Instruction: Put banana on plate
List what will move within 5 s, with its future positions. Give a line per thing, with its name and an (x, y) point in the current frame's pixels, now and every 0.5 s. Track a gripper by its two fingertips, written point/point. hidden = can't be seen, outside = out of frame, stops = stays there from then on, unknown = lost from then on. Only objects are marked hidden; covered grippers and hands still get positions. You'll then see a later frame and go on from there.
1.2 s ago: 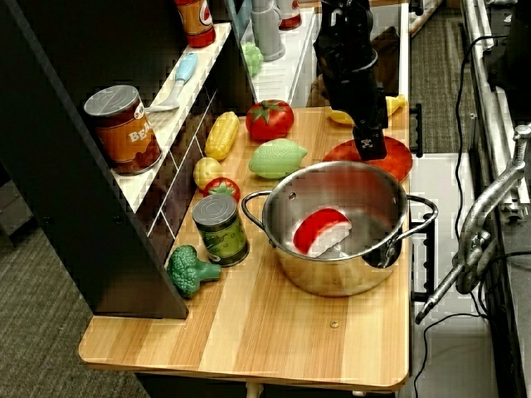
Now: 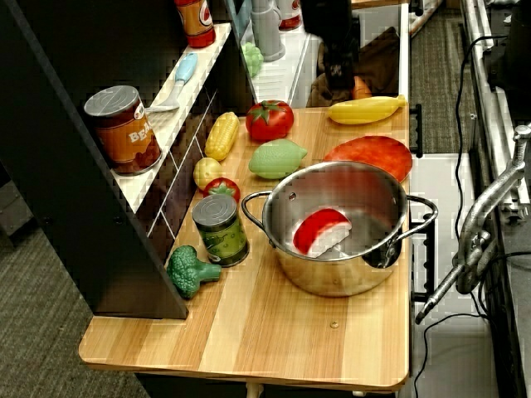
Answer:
yellow toy banana: (365, 109) (365, 109) (365, 109) (365, 109) (365, 109) (366, 110) (366, 113) (360, 107) (350, 92) (346, 85) (365, 108)
black robot gripper: (342, 89)/(350, 60) (353, 85)/(361, 56) (365, 80)/(372, 53) (365, 84)/(374, 57) (359, 94)/(368, 66) (369, 116)/(375, 87) (374, 132)/(377, 105) (366, 126)/(370, 103) (356, 113)/(360, 90) (351, 107)/(355, 84) (368, 130)/(372, 106)

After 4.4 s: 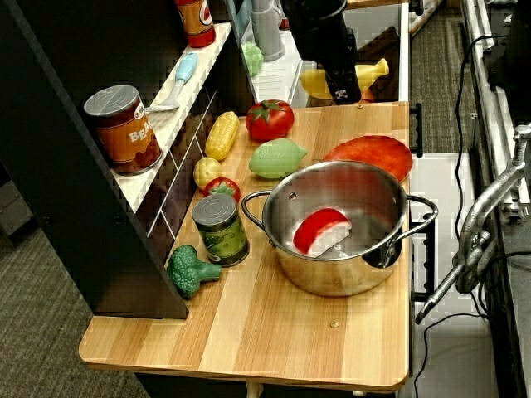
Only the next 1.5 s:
yellow toy banana: (343, 80) (361, 103) (375, 126) (381, 150)
black robot gripper: (348, 103)/(352, 80) (365, 126)/(368, 102) (375, 146)/(379, 122) (376, 163)/(380, 138)

